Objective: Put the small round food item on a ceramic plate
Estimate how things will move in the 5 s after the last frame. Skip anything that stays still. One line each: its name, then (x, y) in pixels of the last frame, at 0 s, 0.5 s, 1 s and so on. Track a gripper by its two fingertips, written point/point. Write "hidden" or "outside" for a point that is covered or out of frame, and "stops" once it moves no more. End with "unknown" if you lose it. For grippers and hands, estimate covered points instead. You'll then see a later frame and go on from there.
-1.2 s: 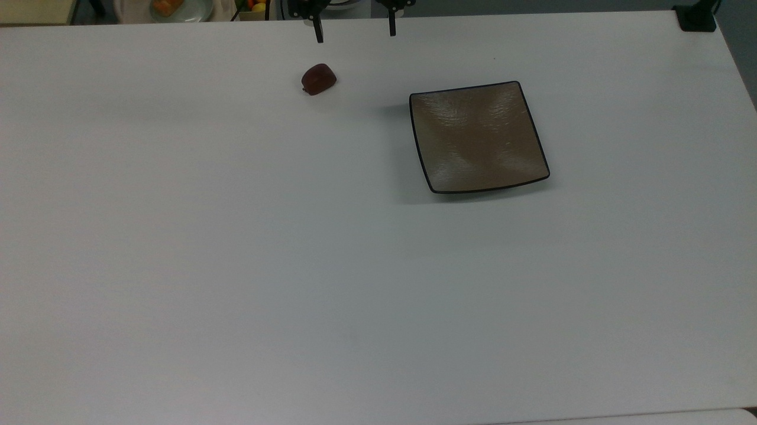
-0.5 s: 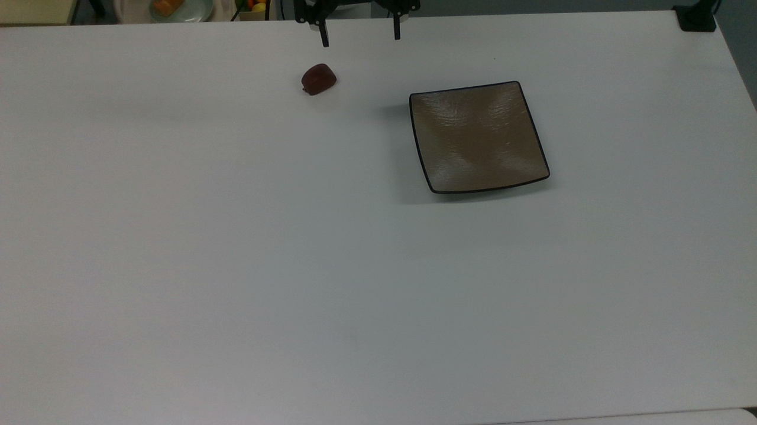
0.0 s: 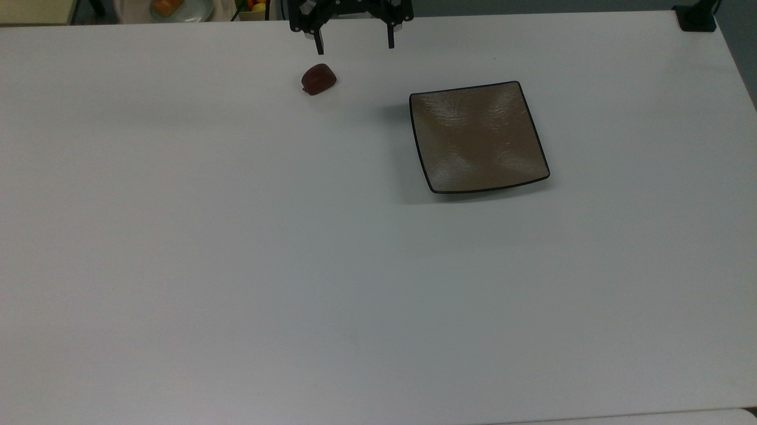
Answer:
black two-finger gripper: (321, 53)/(392, 47) (276, 42)/(347, 43) (241, 23)/(304, 35) (232, 10)/(280, 34) (254, 22)/(289, 50) (272, 39)/(304, 67) (294, 58)/(327, 85) (307, 72)/(337, 94) (309, 77)/(330, 92) (307, 73)/(325, 84) (305, 62)/(324, 71)

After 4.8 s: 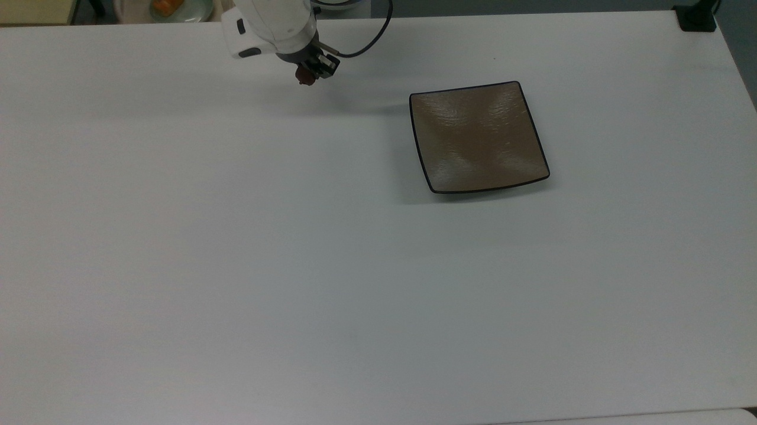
small reddish-brown food piece: (309, 70) (327, 55) (395, 69) (442, 107) (476, 140) (486, 151) stops
black two-finger gripper: (299, 65)/(318, 76) (317, 54)/(337, 61) (383, 70)/(405, 73) (431, 110)/(453, 109) (466, 143)/(488, 141) (473, 154)/(502, 152) (454, 142)/(500, 142) (422, 114)/(485, 118) (328, 50)/(398, 56) (258, 33)/(331, 33) (253, 36)/(326, 26)

